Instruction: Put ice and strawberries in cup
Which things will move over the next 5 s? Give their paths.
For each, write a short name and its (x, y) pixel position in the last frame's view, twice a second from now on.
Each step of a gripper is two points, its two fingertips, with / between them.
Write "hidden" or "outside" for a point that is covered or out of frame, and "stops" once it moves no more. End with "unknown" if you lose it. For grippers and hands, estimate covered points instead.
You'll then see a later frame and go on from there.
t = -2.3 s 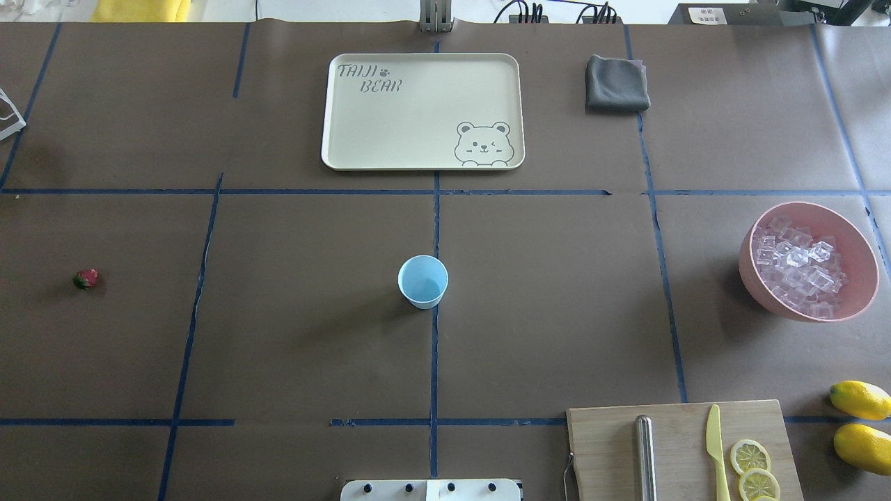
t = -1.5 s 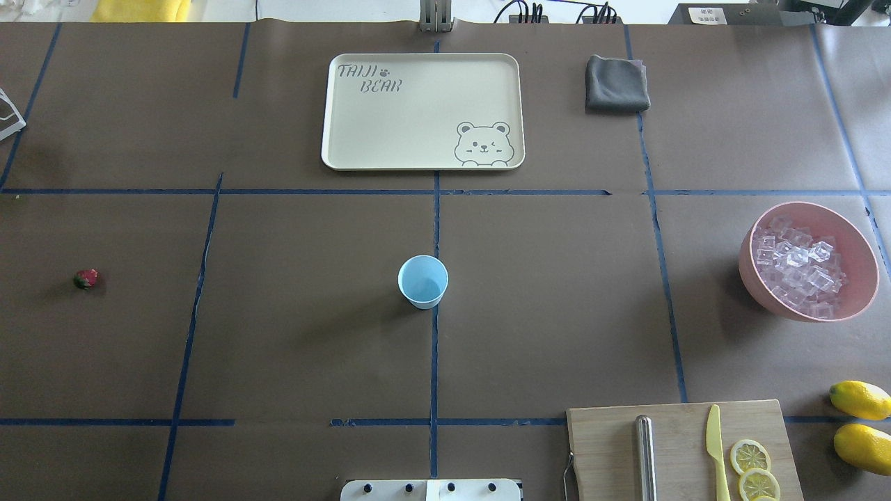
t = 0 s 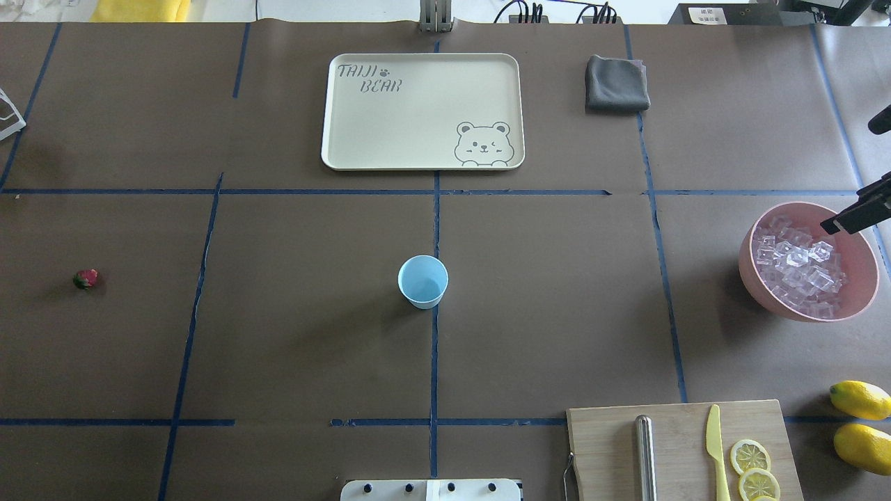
clear ice cube: (796, 257) (796, 257) (796, 257) (796, 257) (795, 258) (792, 257) (819, 223) (815, 176) (702, 174) (585, 198) (510, 219)
robot's right gripper: (825, 227)/(858, 198) (791, 244)/(820, 209) (782, 263)/(810, 228) (780, 274)/(806, 241) (779, 269)/(796, 247) (782, 259)/(790, 249) (805, 221)/(815, 212) (804, 170)/(818, 167) (686, 168)/(701, 166) (562, 193)/(578, 191) (474, 221)/(492, 219)

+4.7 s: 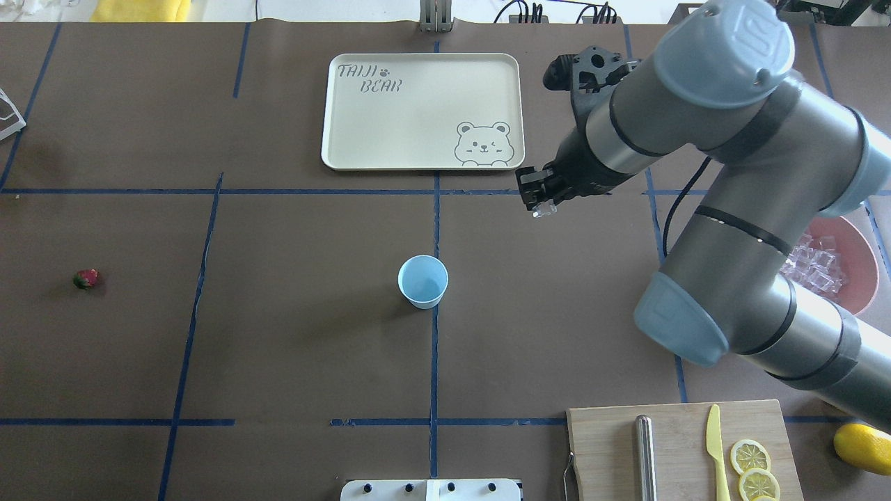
clear ice cube: (544, 209) (491, 225) hidden hidden (426, 288) stops
robot's right gripper: (525, 205)/(541, 203) (455, 229)/(472, 227) (418, 258)/(435, 257) (417, 270)/(433, 268) (399, 269)/(434, 266) (391, 262)/(449, 255) (454, 227)/(514, 214) (579, 220)/(636, 198) (696, 231)/(747, 205) (775, 251)/(824, 233) (794, 253)/(850, 254)

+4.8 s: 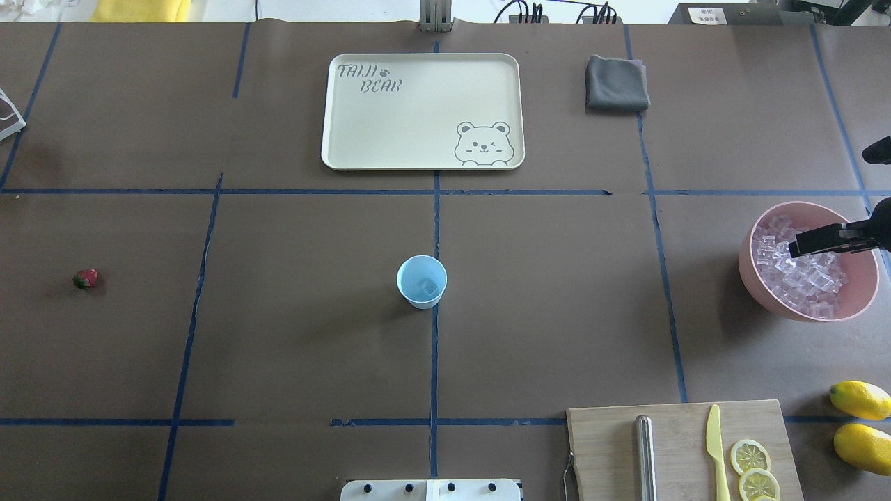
clear ice cube: (820, 278) (820, 278) (820, 278) (820, 278) (820, 278) (819, 276) (828, 246) (829, 215) (791, 189) hidden hidden
robot's right gripper: (789, 251)/(843, 246) (800, 255)/(852, 264) (806, 262)/(853, 274) (800, 273)/(842, 282) (799, 278)/(837, 286) (805, 279)/(822, 282) (817, 247)/(833, 249) (818, 210)/(834, 207) (706, 183)/(722, 179) (557, 205)/(574, 202) (451, 236)/(468, 234)

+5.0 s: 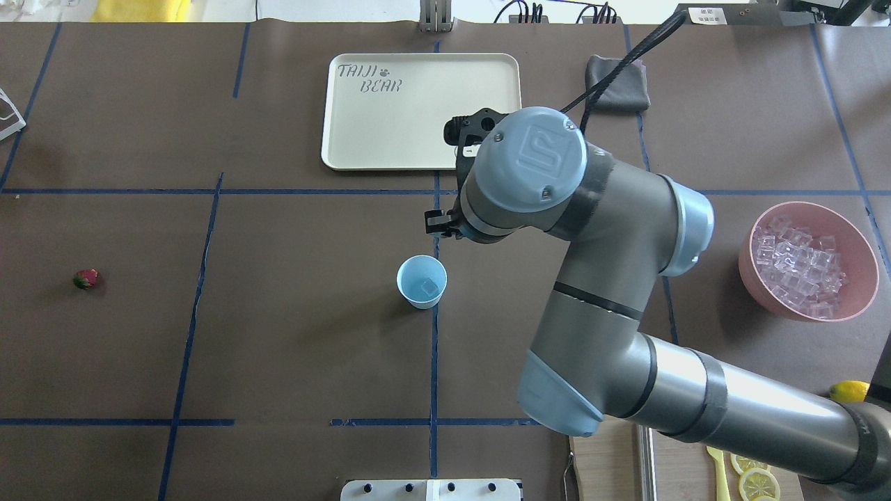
robot's right gripper: (458, 234)/(476, 232) (414, 260)/(431, 258) (409, 269)/(427, 268) (388, 269)/(445, 263) (414, 235)/(473, 228) (536, 205)/(594, 189) (663, 203)/(719, 186) (779, 211)/(839, 213) (813, 217)/(871, 236) (816, 228)/(862, 250) (808, 249)/(851, 268)

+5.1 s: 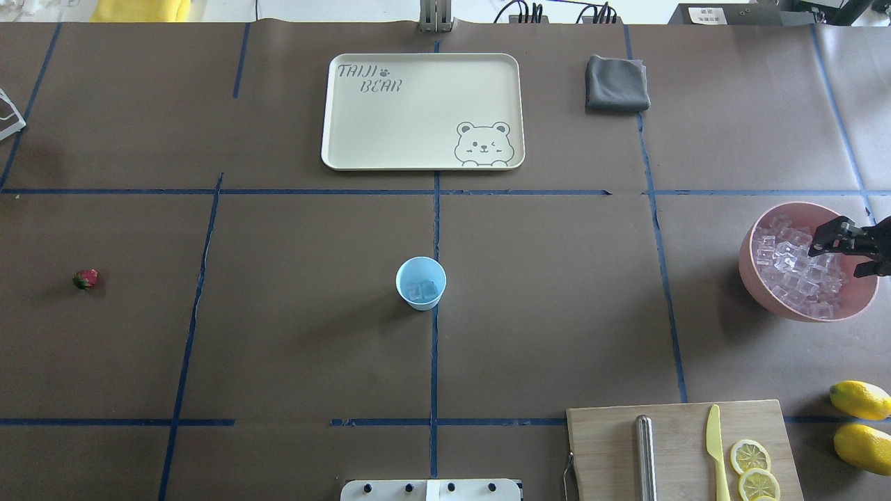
clear ice cube: (823, 259) (823, 259) (823, 260) (823, 254) (819, 227) (786, 212) (749, 195) (606, 199) (455, 227) hidden (422, 283)
robot's right gripper: (809, 252)/(851, 271) (810, 260)/(847, 276) (814, 263)/(829, 269) (812, 252)/(827, 258) (811, 222)/(825, 225) (783, 208)/(797, 205) (712, 186)/(726, 182) (574, 200)/(590, 196) (448, 228)/(464, 226) (407, 257)/(423, 255) (400, 263)/(429, 260)

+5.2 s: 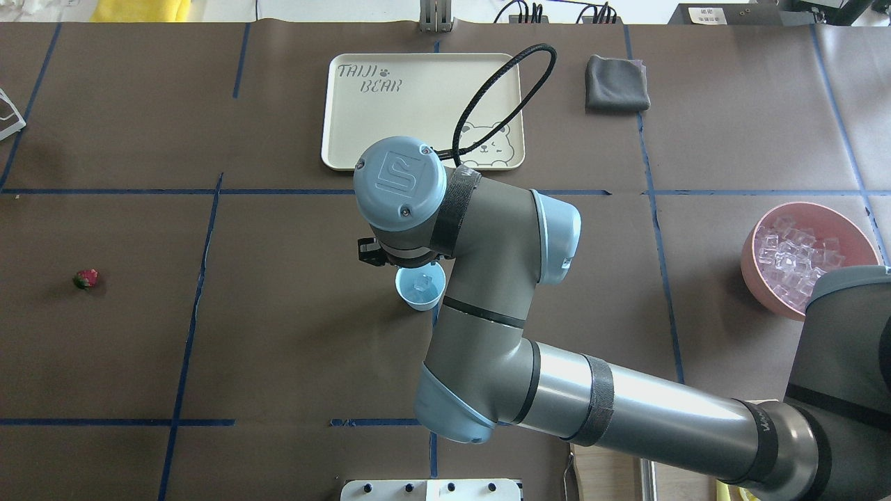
robot's left gripper: outside outside outside outside outside outside/(5, 221) outside/(48, 256) (38, 274)/(91, 281) (53, 278)/(102, 286) (63, 277)/(107, 284) (74, 278)/(106, 283)
robot's right gripper: (391, 262)/(437, 257) (413, 207)/(472, 201) (537, 120)/(594, 109) (751, 81)/(801, 60) outside outside outside stops

